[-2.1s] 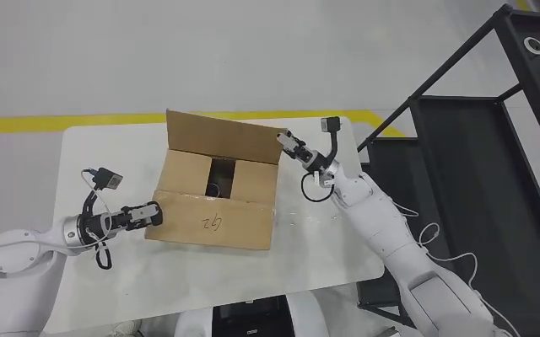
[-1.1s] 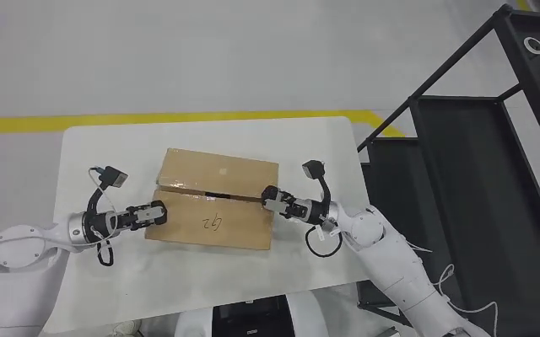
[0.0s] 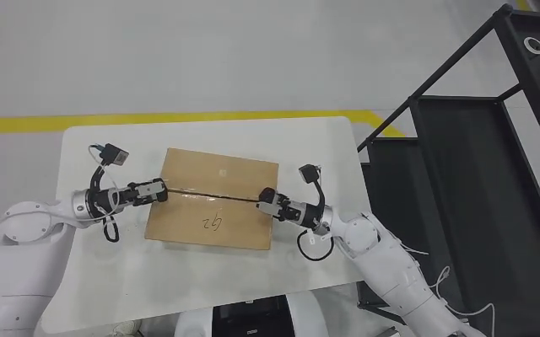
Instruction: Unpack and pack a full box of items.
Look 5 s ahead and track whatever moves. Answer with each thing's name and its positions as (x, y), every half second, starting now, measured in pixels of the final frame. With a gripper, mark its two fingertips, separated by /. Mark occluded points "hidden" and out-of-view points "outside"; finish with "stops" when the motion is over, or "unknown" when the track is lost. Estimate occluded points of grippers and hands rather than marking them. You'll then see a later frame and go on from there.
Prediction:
robot's right gripper: (259, 208)/(261, 196) (254, 212)/(255, 199) (290, 185)/(286, 177) (315, 207)/(326, 198) (308, 221)/(334, 208) (309, 220)/(334, 207) (316, 230)/(347, 219) (312, 226)/(344, 218) (321, 221)/(336, 216) (326, 213)/(326, 213) (313, 233)/(340, 213)

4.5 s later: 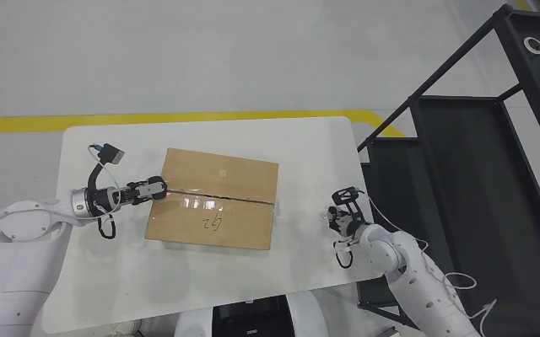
clear tape strip: (307, 218) (307, 218) (307, 218) (307, 218) (309, 217) (312, 215) (305, 209) (288, 205) (249, 211) (237, 200) (234, 193)
robot's right gripper: (326, 213)/(326, 213) (313, 233)/(340, 213) (307, 235)/(338, 212) (309, 230)/(334, 213) (322, 218)/(324, 217) (324, 215)/(325, 214) (320, 212)/(320, 212) (290, 203)/(290, 202) (245, 214)/(245, 214) (243, 201)/(243, 201) (235, 192)/(235, 192)

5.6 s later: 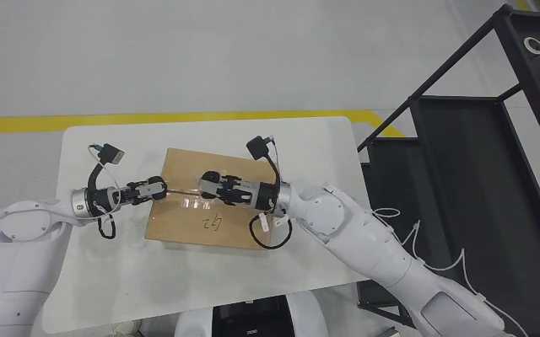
clear tape strip: (200, 188) (186, 191) (187, 193) (188, 195) (194, 190) (193, 190) (199, 193) (202, 195) stops
robot's left gripper: (165, 186)/(161, 187) (165, 186)/(161, 187) (165, 186)/(161, 187) (165, 186)/(161, 187) (165, 186)/(161, 187) (165, 186)/(161, 187) (165, 186)/(161, 187) (164, 185)/(160, 184) (135, 181)/(129, 180) stops
robot's right gripper: (198, 184)/(198, 184) (183, 188)/(184, 188) (187, 176)/(187, 176) (189, 192)/(190, 192) (194, 179)/(194, 179) (187, 186)/(201, 178) (177, 184)/(205, 166) (207, 185)/(214, 176) (245, 192)/(244, 184) (252, 199)/(248, 193) (252, 199)/(248, 193)

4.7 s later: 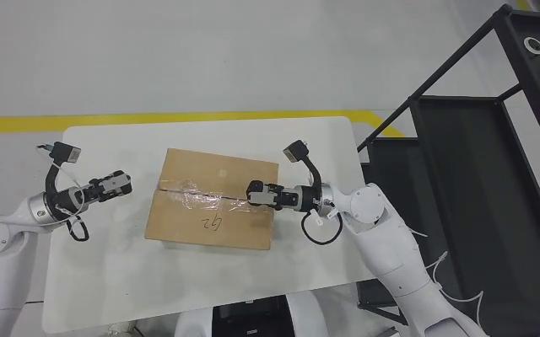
robot's right gripper: (252, 199)/(248, 193) (252, 199)/(248, 193) (252, 199)/(248, 193) (252, 199)/(248, 193) (252, 199)/(248, 193) (252, 199)/(248, 193) (245, 192)/(249, 193) (232, 199)/(242, 206) (197, 201)/(210, 209) (170, 195)/(184, 205) (146, 200)/(163, 209)

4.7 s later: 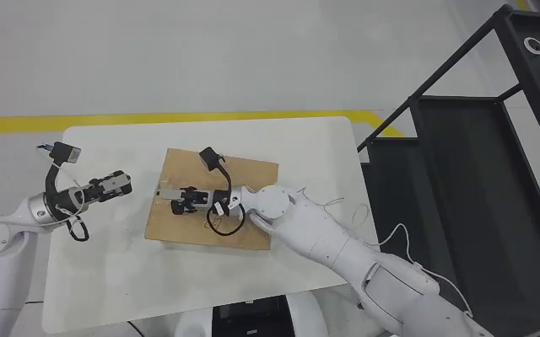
robot's left gripper: (133, 178)/(126, 178) (133, 178)/(126, 178) (133, 178)/(126, 178) (133, 178)/(126, 178) (133, 178)/(126, 178) (133, 178)/(126, 178) (133, 178)/(127, 178) (145, 176)/(134, 183) (168, 182)/(167, 189) (155, 188)/(161, 188) (153, 188)/(154, 189)
robot's right gripper: (160, 193)/(174, 203) (148, 198)/(162, 208) (151, 191)/(162, 200) (155, 179)/(165, 187) (175, 163)/(178, 174) (228, 179)/(229, 179) (273, 198)/(274, 186) (290, 194)/(288, 179) stops

